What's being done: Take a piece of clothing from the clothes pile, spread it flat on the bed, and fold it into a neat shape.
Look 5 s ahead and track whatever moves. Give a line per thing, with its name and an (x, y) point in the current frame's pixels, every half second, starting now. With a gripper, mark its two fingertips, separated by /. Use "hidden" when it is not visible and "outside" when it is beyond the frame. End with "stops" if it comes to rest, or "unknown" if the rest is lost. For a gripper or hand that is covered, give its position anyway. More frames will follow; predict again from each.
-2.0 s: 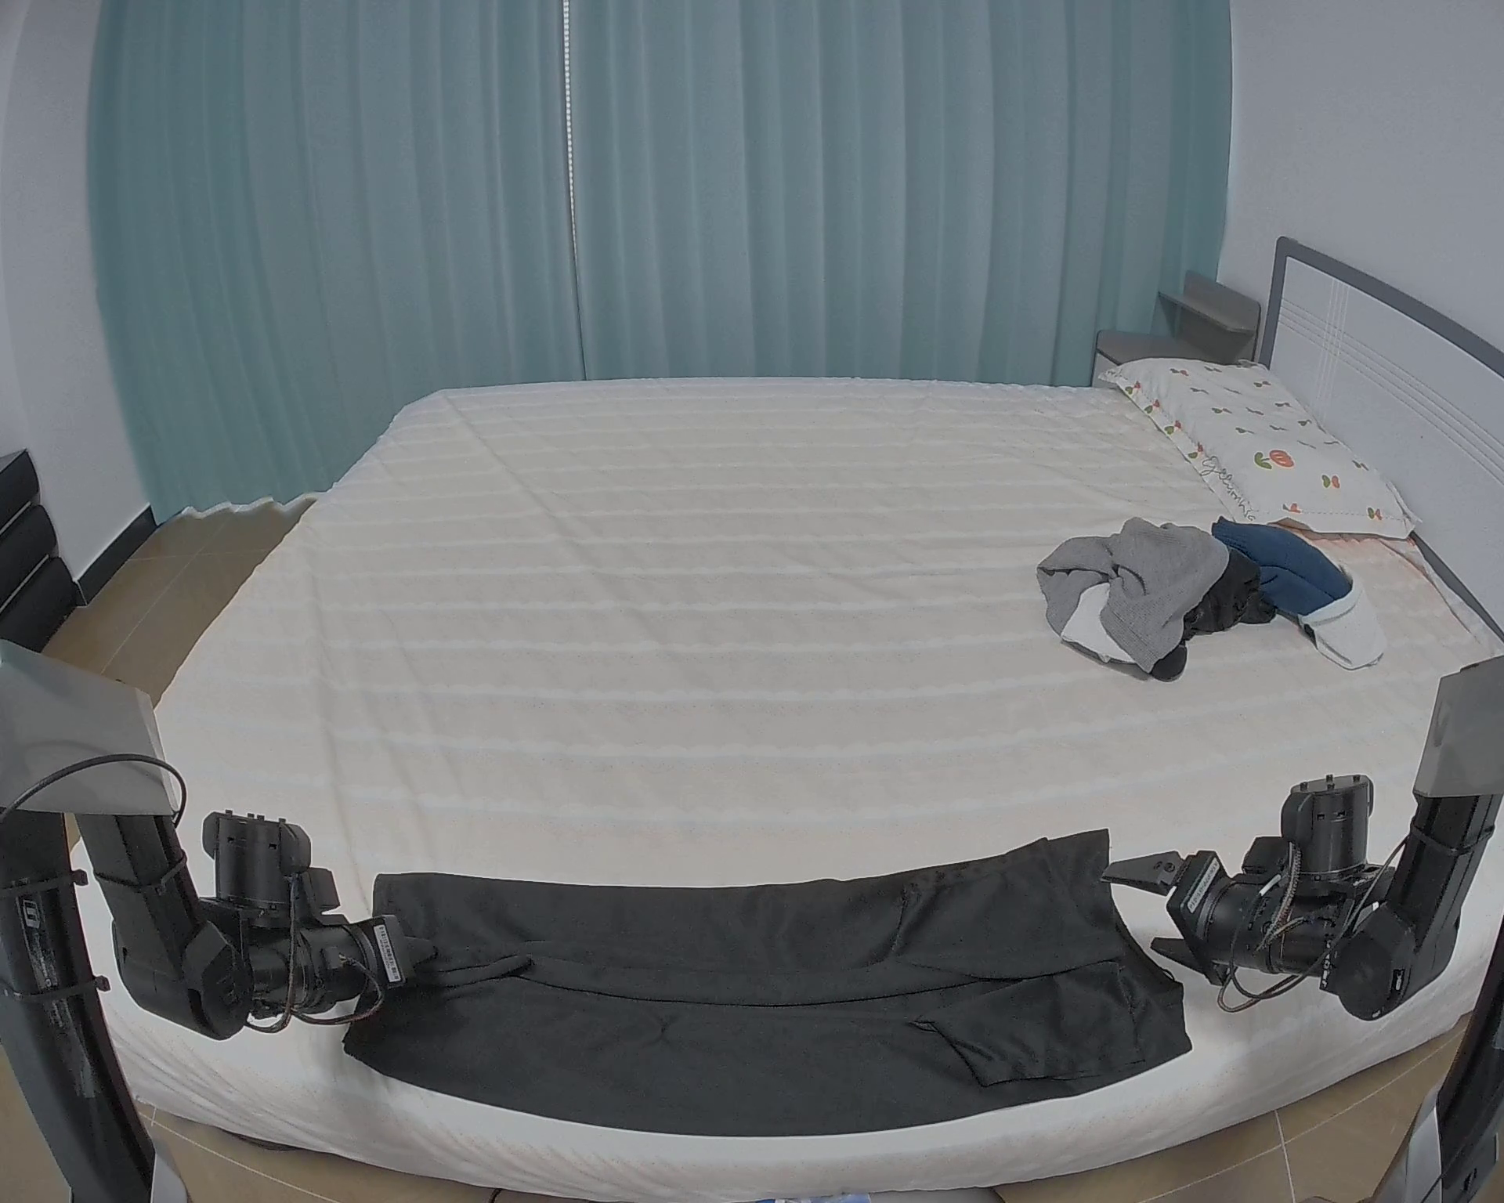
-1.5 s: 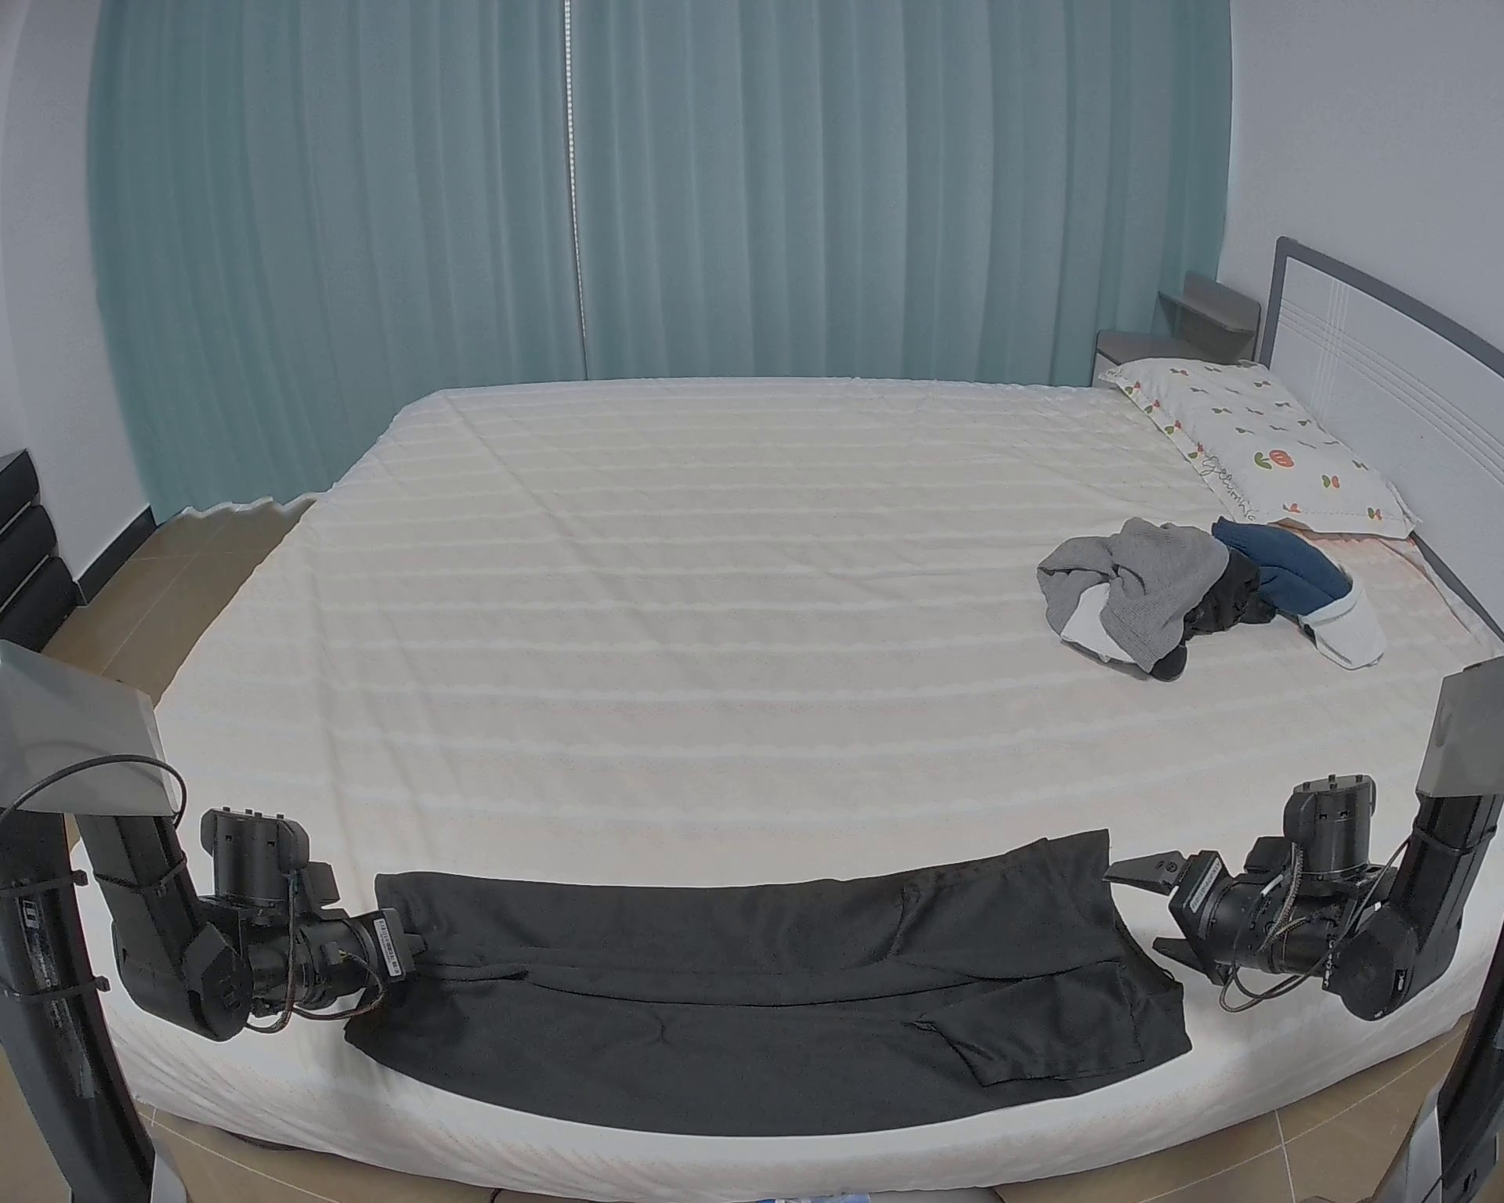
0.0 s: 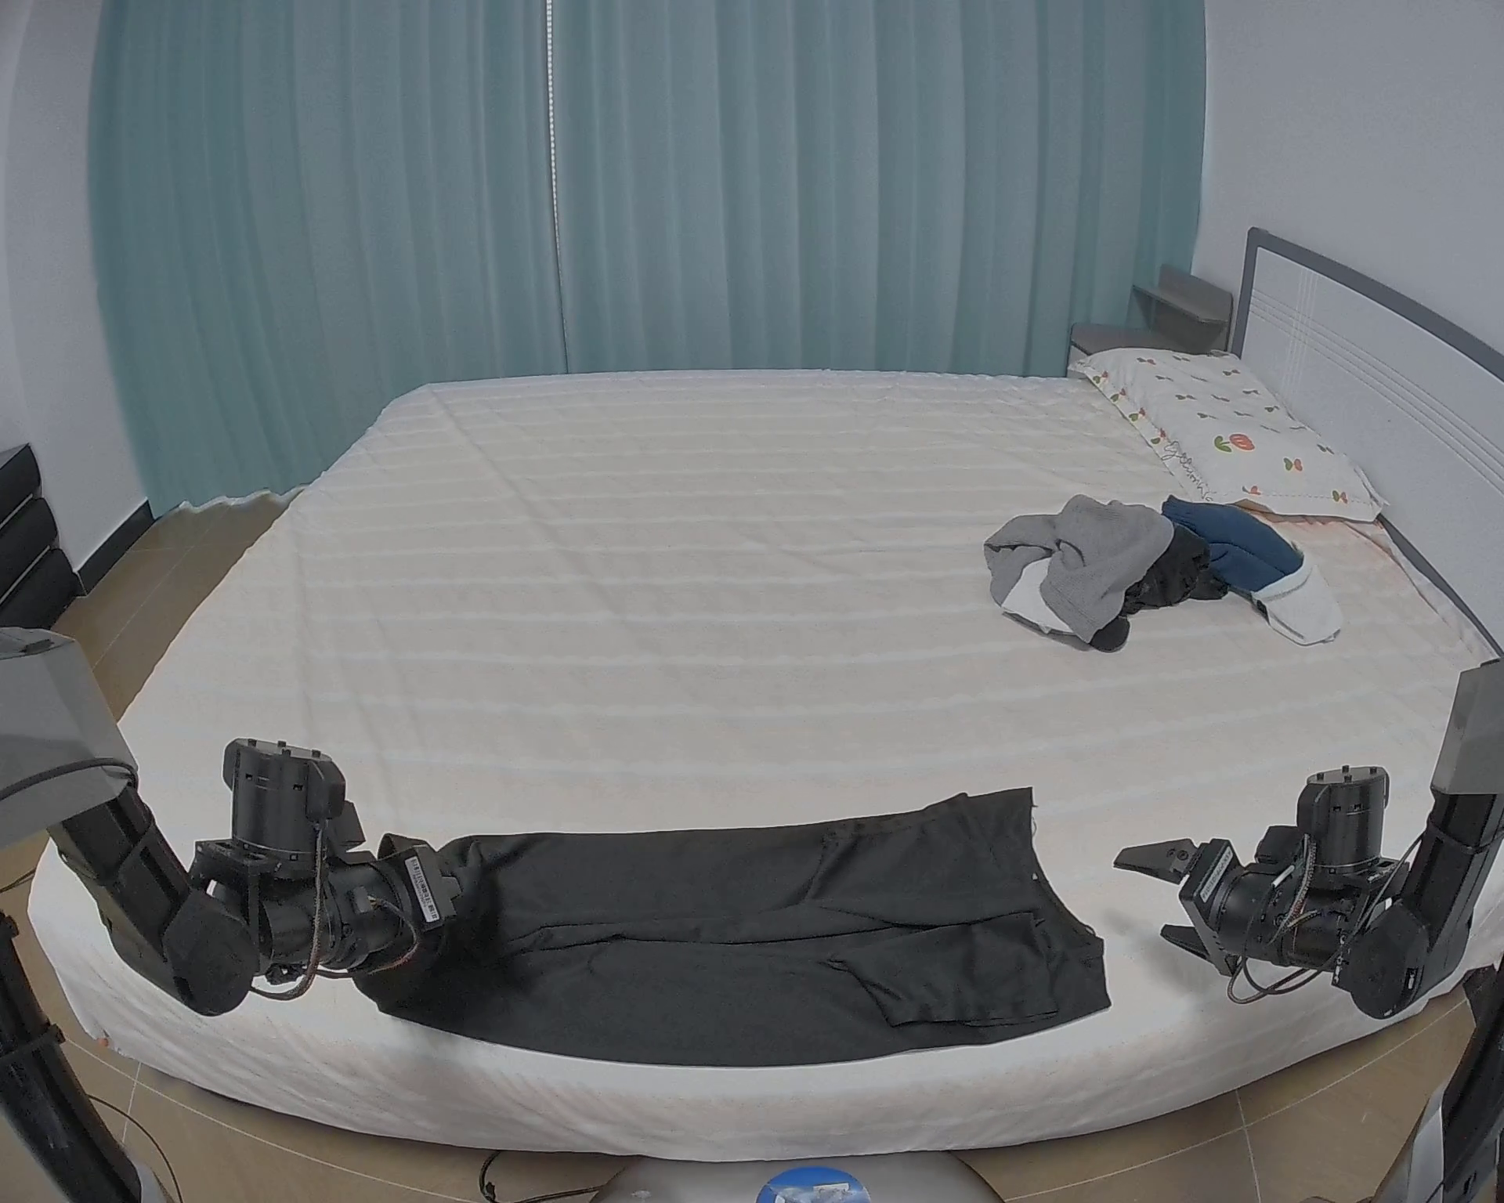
black trousers: (740, 937) (691, 939) (642, 940) (632, 944) (622, 948) (615, 947) (683, 949) (791, 949) (820, 955) stops
robot's left gripper: (453, 894)/(462, 891) (561, 821)/(571, 817) (656, 808)/(667, 804) (662, 869)/(777, 823) (589, 900)/(691, 834) (498, 904)/(560, 815) (453, 925)/(502, 832) (451, 930)/(500, 839) (456, 942)/(506, 853) stops
robot's right gripper: (1126, 848)/(1169, 919) (1127, 848)/(1170, 919) (1126, 850)/(1169, 920) (1123, 852)/(1167, 922) (1122, 856)/(1166, 926) (1119, 861)/(1164, 930) (1090, 868)/(1138, 934) (1014, 869)/(1075, 918) (962, 928)/(1030, 965) (939, 959)/(1011, 987) (987, 1001)/(992, 1002)

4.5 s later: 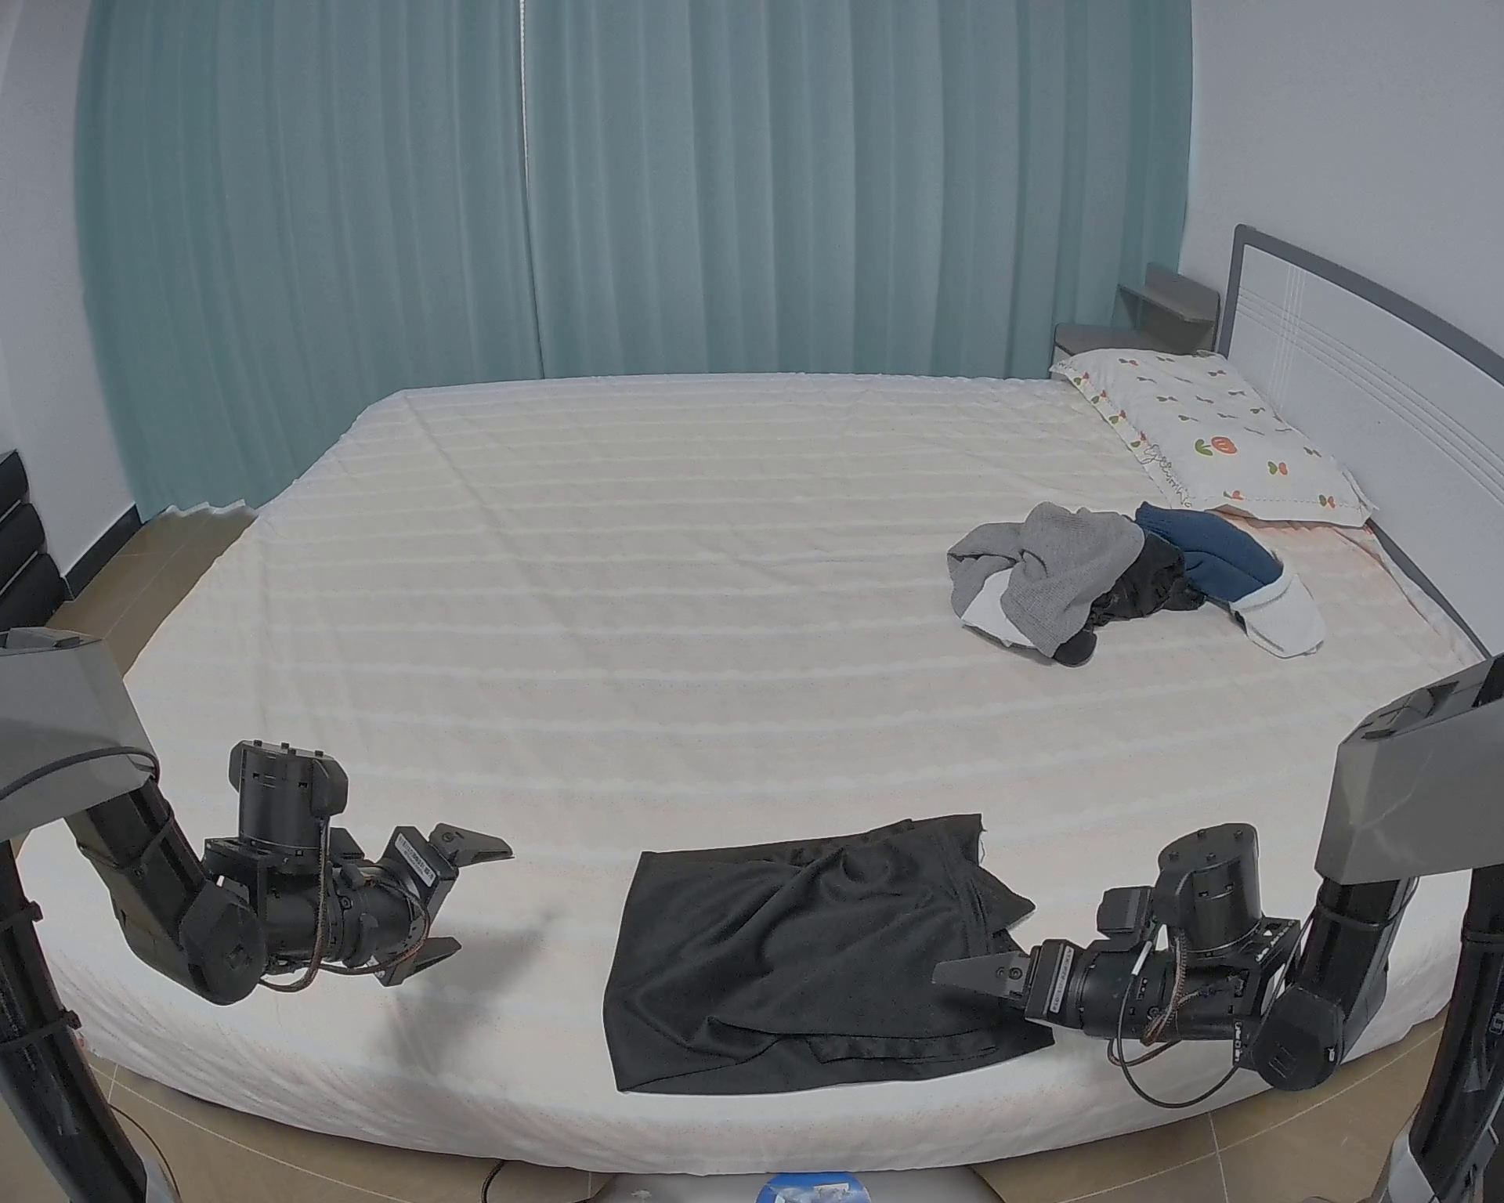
robot's left gripper: (457, 942)/(508, 853) (458, 943)/(508, 854) (458, 944)/(508, 855) (458, 944)/(509, 855) (459, 944)/(510, 855) (464, 944)/(518, 858) (464, 946)/(519, 861) (465, 947)/(520, 862) (483, 923)/(542, 838) (568, 869)/(641, 789) (611, 873)/(696, 812)
robot's right gripper: (939, 959)/(1011, 987) (987, 1001)/(992, 1002) (1039, 1004)/(1043, 1005) (1050, 1038)/(1054, 1038) (1002, 932)/(1072, 950) (952, 829)/(1011, 872) (933, 820)/(991, 862) (969, 846)/(973, 849) (1003, 827)/(1006, 830) stops

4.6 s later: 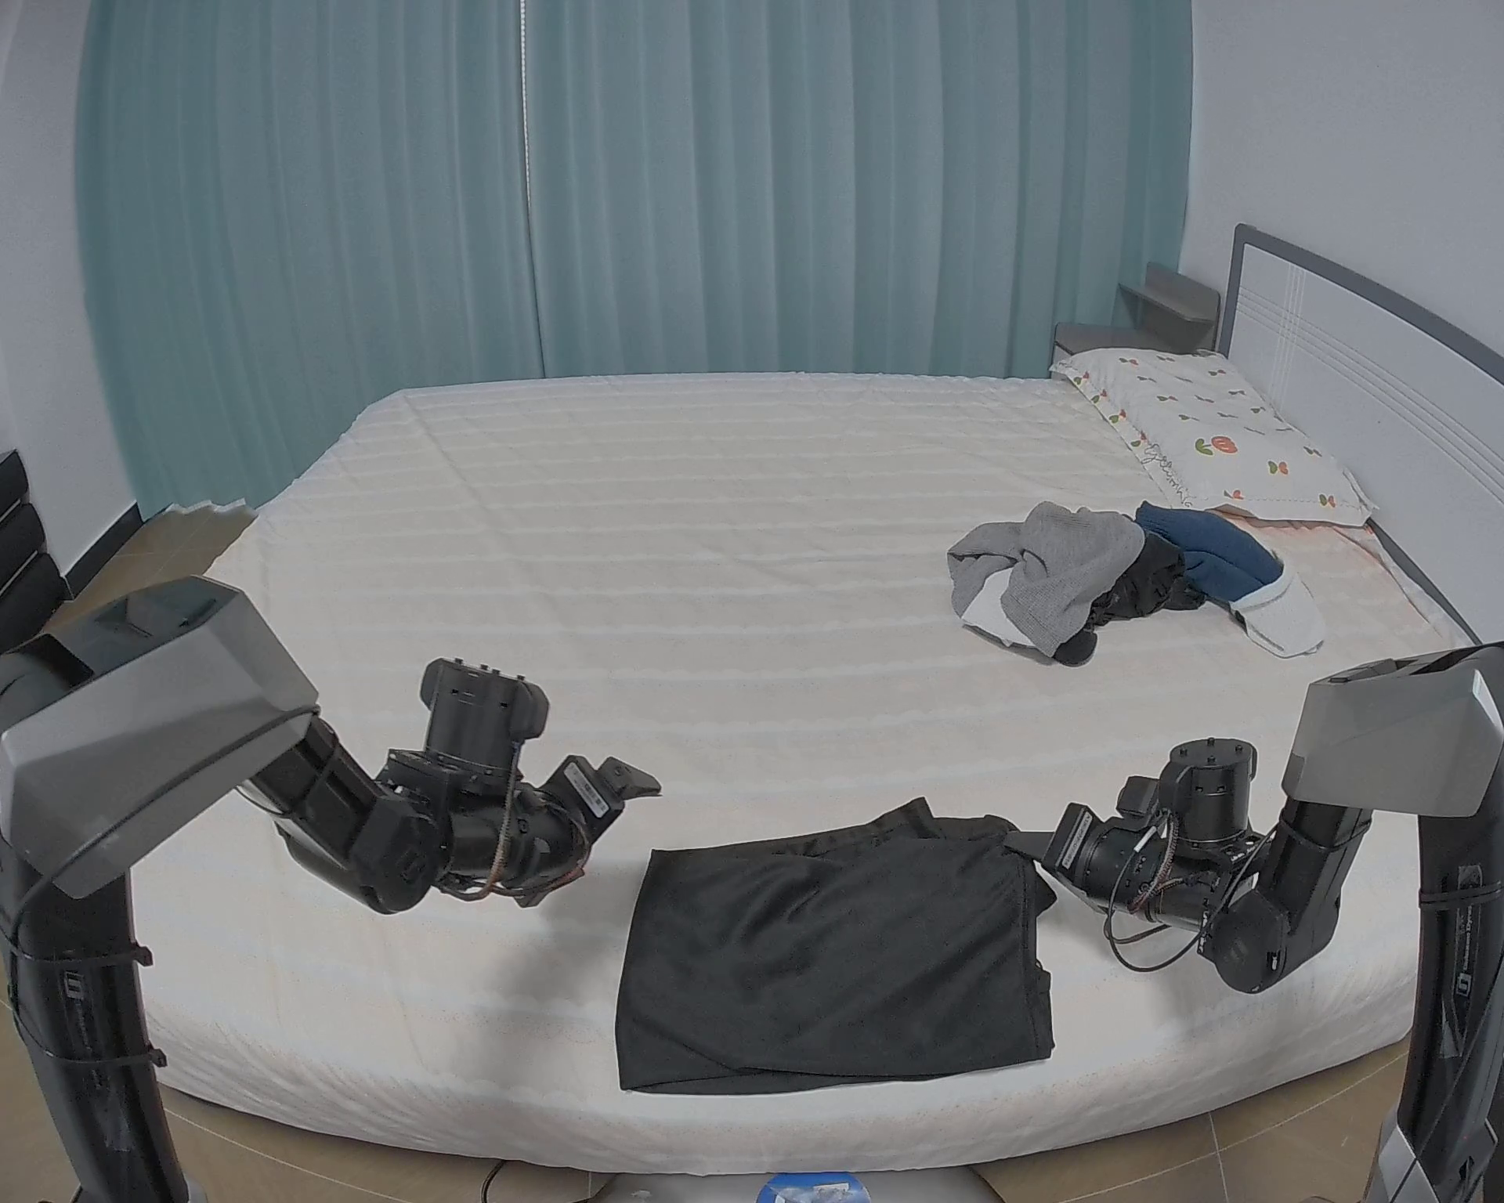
black trousers: (834, 956) (834, 956) (834, 956) (834, 956) (833, 956) (831, 956) (829, 954) (827, 954) (825, 954) (825, 954) (823, 919)
robot's left gripper: (585, 870)/(662, 796) (615, 876)/(702, 819) (659, 861)/(664, 857) (641, 864)/(646, 860) (634, 868)/(639, 864) (631, 867)/(636, 864) (613, 863)/(618, 859) (609, 863)/(614, 859) (595, 875)/(628, 849) (563, 900)/(644, 835) (561, 909)/(643, 844)
robot's right gripper: (1013, 828)/(1016, 830) (1010, 832)/(1013, 835) (1011, 830)/(1014, 833) (991, 819)/(1026, 847) (967, 794)/(1021, 838) (989, 836)/(992, 838) (1007, 795)/(1010, 798) (1001, 791)/(1003, 793) (983, 780)/(1016, 811) (993, 813)/(1040, 864) (976, 892)/(1035, 920)

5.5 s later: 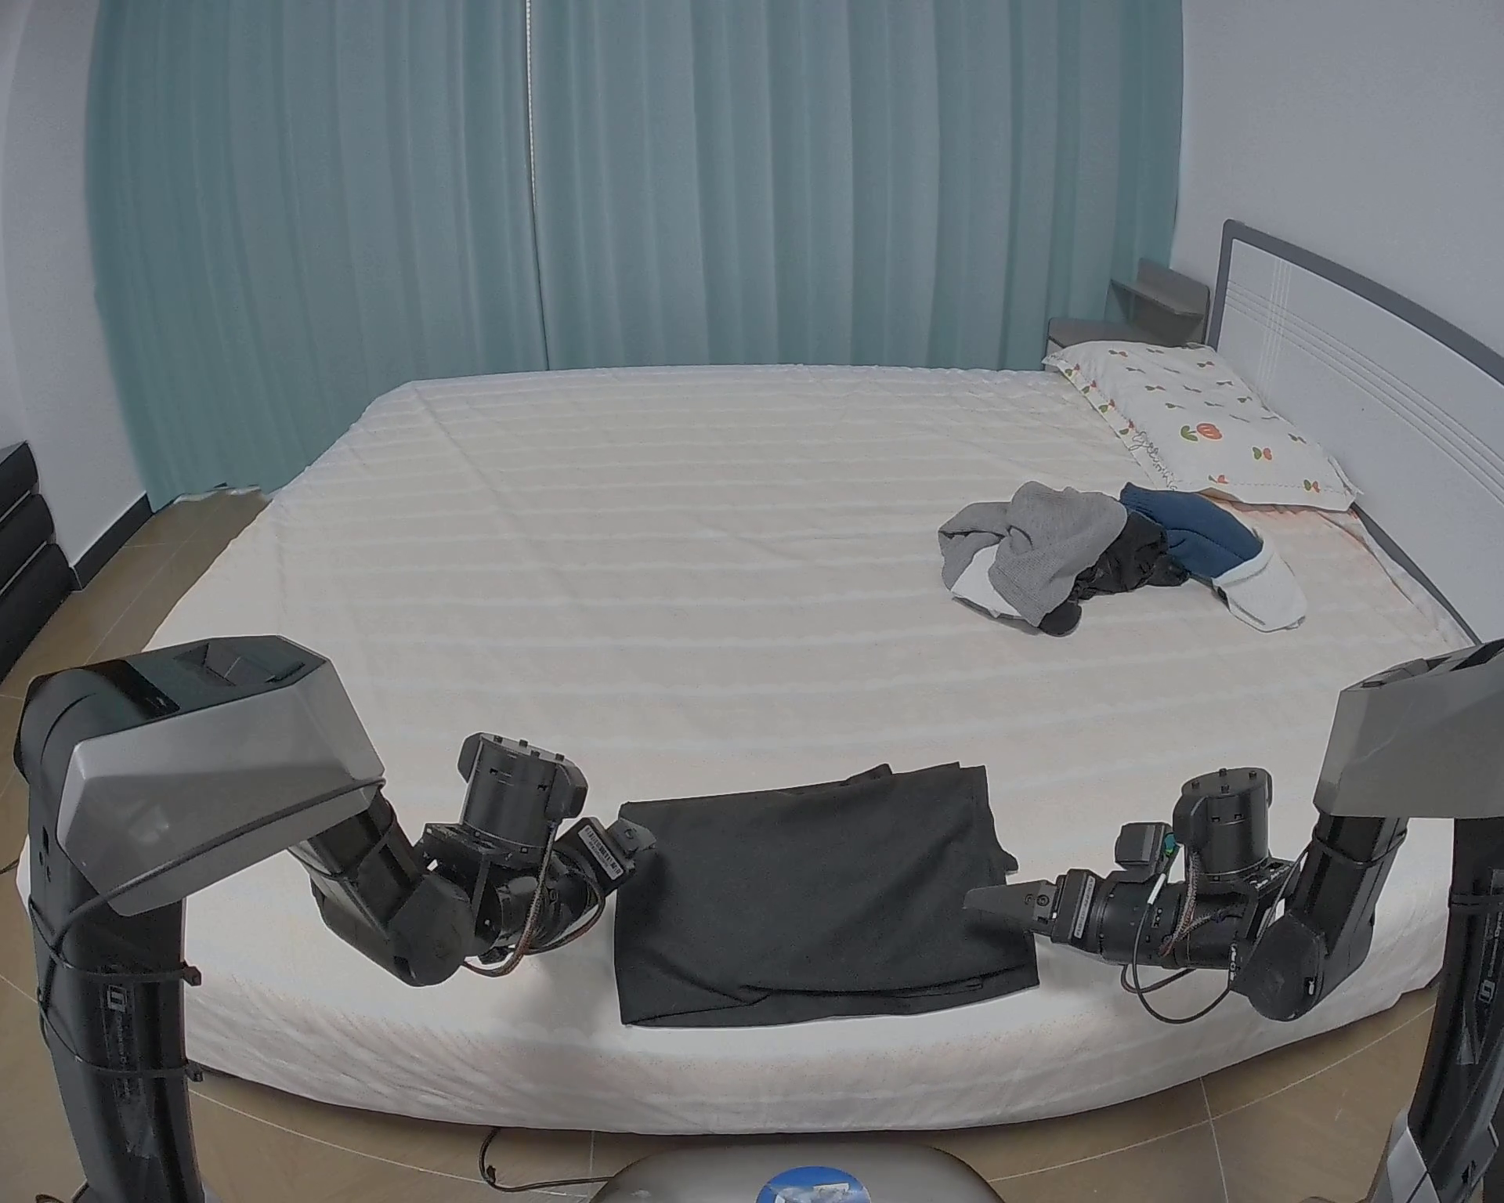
robot's left gripper: (563, 906)/(643, 840) (563, 904)/(643, 838) (565, 913)/(646, 847) (592, 853)/(670, 785) (624, 834)/(676, 793) (632, 811)/(637, 808) (625, 810)/(629, 806) (598, 839)/(656, 787) (586, 852)/(656, 779) stops
robot's right gripper: (971, 888)/(1033, 915) (1012, 917)/(1015, 918) (1032, 918)/(1036, 919) (996, 908)/(1063, 921) (983, 919)/(1051, 929) (982, 931)/(1038, 937) (1016, 943)/(1020, 943) (996, 931)/(1060, 931) (970, 790)/(1035, 821) (955, 737)/(1014, 782) (958, 756)/(983, 774)

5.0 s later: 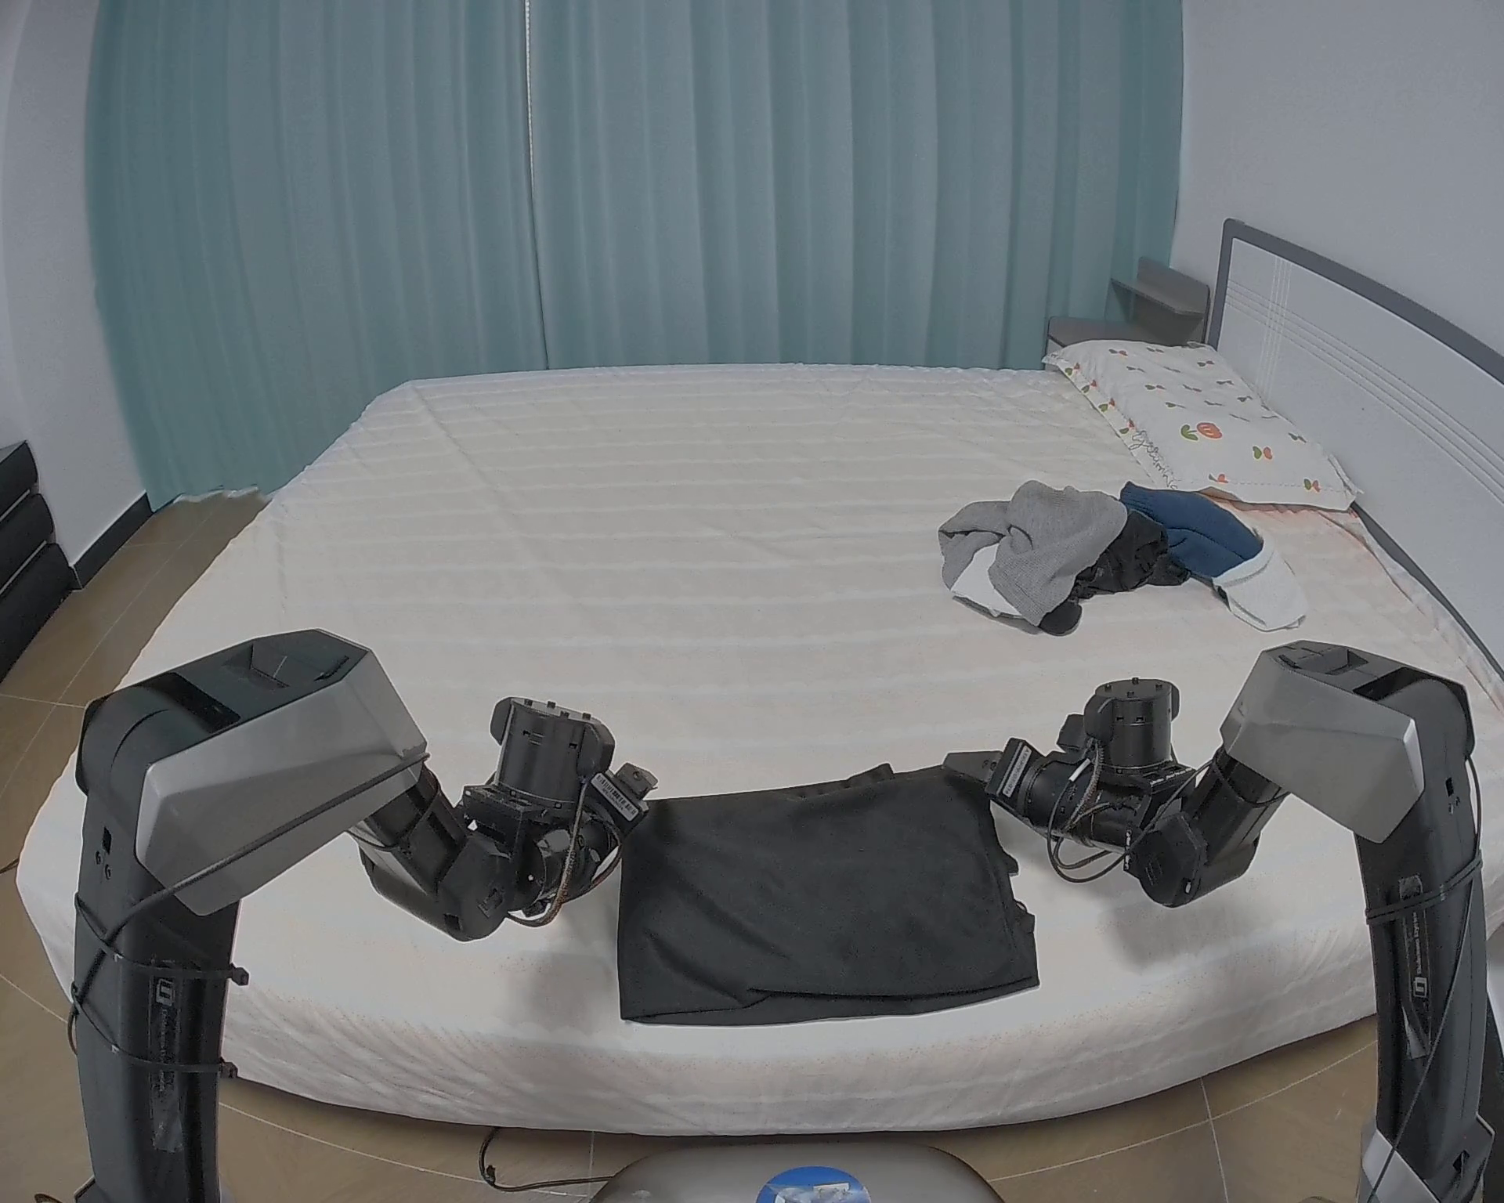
robot's left gripper: (579, 858)/(648, 784) (579, 858)/(649, 784) (580, 859)/(650, 786) (603, 832)/(675, 760) (637, 811)/(657, 795) (634, 799)/(638, 796) (635, 800)/(639, 796) (616, 819)/(655, 785) (600, 856)/(673, 787) (609, 880)/(693, 824) (622, 891)/(709, 838)
robot's right gripper: (958, 756)/(983, 774) (979, 753)/(982, 755) (984, 739)/(987, 741) (963, 717)/(1018, 763) (960, 726)/(1016, 773) (951, 740)/(997, 777) (979, 740)/(982, 743) (967, 728)/(996, 754) (987, 713)/(1038, 769) (1009, 711)/(1057, 771) (1003, 715)/(1052, 775)

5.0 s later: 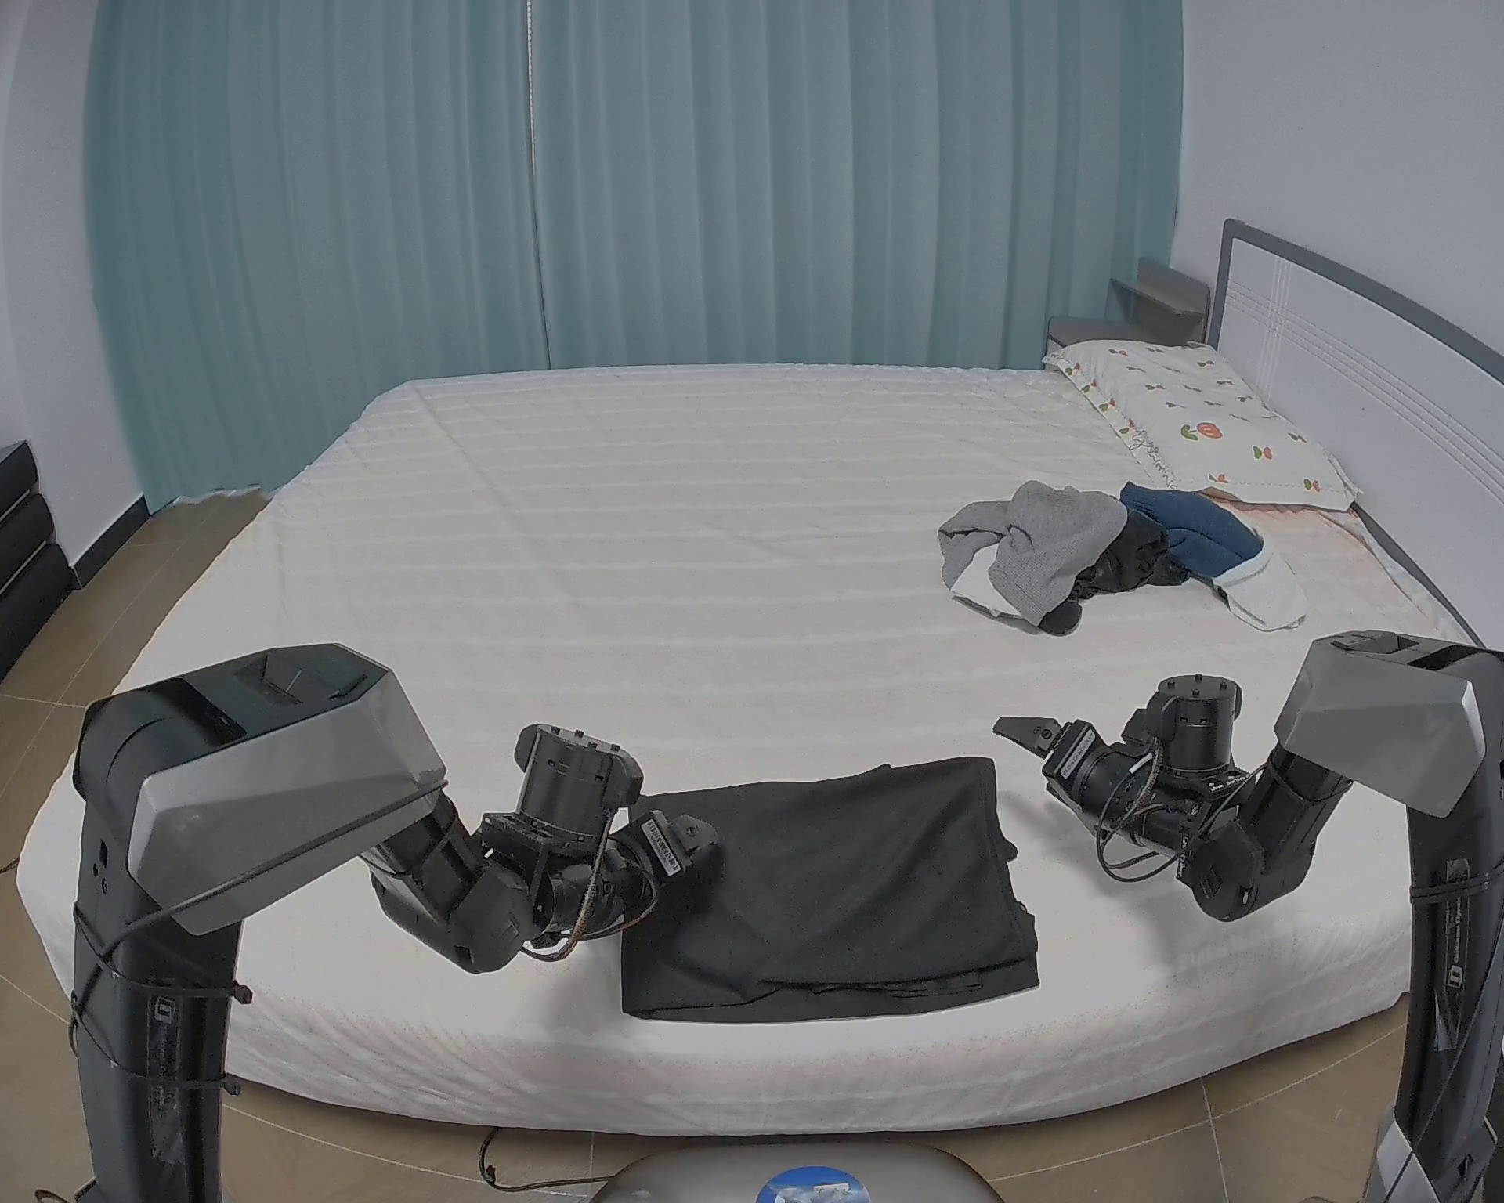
black trousers: (825, 893) (823, 893) (820, 893) (815, 893) (808, 894) (801, 896) (794, 898) (797, 907) stops
robot's left gripper: (622, 891)/(709, 838) (659, 867)/(666, 863) (652, 861)/(658, 857) (651, 856)/(657, 852) (636, 845)/(642, 840) (613, 851)/(619, 846) (605, 855)/(611, 850) (603, 865)/(609, 861) (605, 878)/(625, 859) (576, 906)/(658, 836) (557, 882)/(639, 812)
robot's right gripper: (1003, 715)/(1052, 775) (1004, 714)/(1053, 774) (1004, 715)/(1053, 775) (999, 719)/(1049, 779) (990, 729)/(1041, 788) (983, 739)/(1036, 797) (984, 741)/(1037, 799) (984, 741)/(1037, 799) (984, 747)/(1037, 804) (983, 749)/(1036, 806) (989, 737)/(1043, 794)

